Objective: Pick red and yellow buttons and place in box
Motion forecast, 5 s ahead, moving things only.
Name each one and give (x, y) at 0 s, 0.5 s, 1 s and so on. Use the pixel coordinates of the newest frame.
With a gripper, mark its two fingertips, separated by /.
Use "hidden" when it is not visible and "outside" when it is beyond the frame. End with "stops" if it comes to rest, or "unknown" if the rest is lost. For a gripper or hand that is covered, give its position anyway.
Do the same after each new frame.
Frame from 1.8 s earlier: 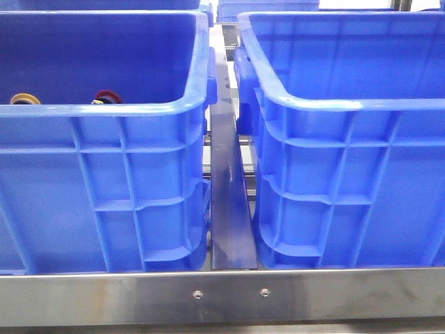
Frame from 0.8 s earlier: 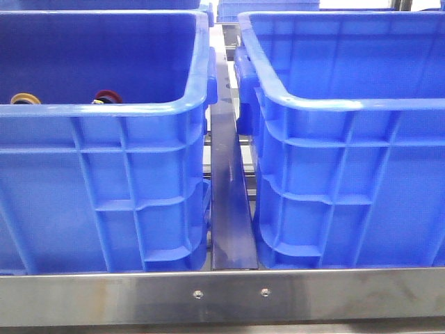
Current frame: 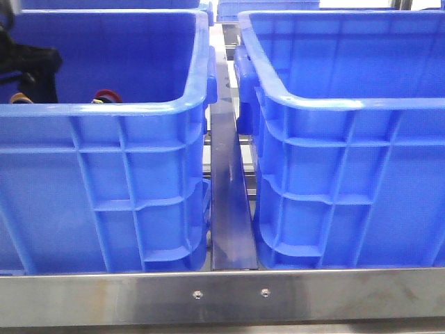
yellow push button: (19, 114) (25, 117) (16, 70) (96, 26) (139, 27) (182, 28) (207, 29) (207, 29) (207, 29) (207, 28) (203, 25)
left gripper: (0, 122)/(50, 115) (19, 124)/(39, 118) (25, 81)/(36, 71) (113, 38)/(125, 25) (158, 41)/(171, 26) (203, 44)/(218, 27) (230, 46)/(245, 28) (230, 46)/(245, 28) (230, 46)/(245, 28) (230, 45)/(245, 27) (227, 41)/(250, 30)
right gripper: outside outside outside outside outside outside outside (318, 19)/(321, 0) (268, 15)/(271, 0) (265, 10)/(266, 0) (261, 4)/(259, 0)

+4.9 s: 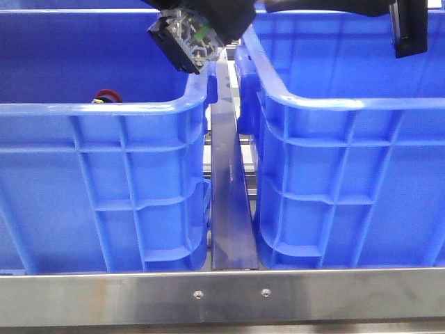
yellow push button: (207, 26) (229, 17) (327, 1) (377, 38) (366, 84) (356, 100) (355, 99) hidden hidden hidden hidden
left gripper: (229, 43)/(245, 26) (224, 39)/(257, 36) outside outside outside outside outside outside (62, 49)/(128, 40) (66, 102)/(124, 99) (86, 115)/(116, 110)
right gripper: (265, 8)/(263, 0) (256, 0)/(254, 0) outside outside (360, 59)/(385, 65) (349, 75)/(375, 83) (347, 68)/(377, 76) (351, 47)/(380, 54) (367, 0)/(395, 6) stops

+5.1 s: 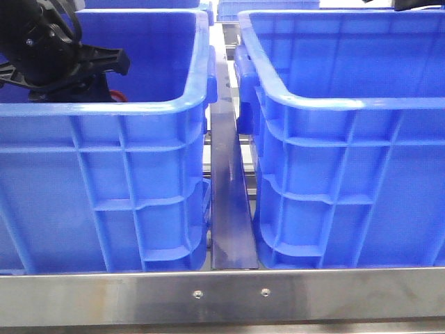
red push button: (106, 110) (101, 50) hidden hidden hidden hidden hidden (410, 30) (420, 77) (426, 99) (429, 103)
left gripper: (92, 118)/(113, 113) (90, 57)/(115, 50) outside outside outside outside outside outside outside outside outside
right gripper: (364, 0)/(395, 8) outside outside outside outside outside outside outside (412, 85)/(435, 80) (411, 86)/(437, 83) (408, 88)/(439, 89)

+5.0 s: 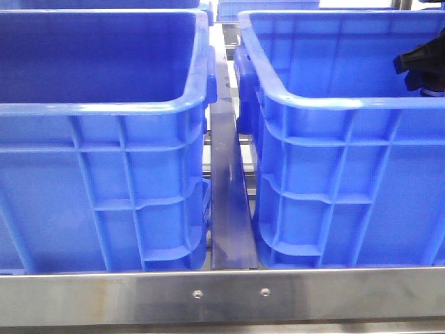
right gripper: (408, 88)/(439, 89) (424, 60)/(444, 60) outside outside outside outside outside outside outside outside outside

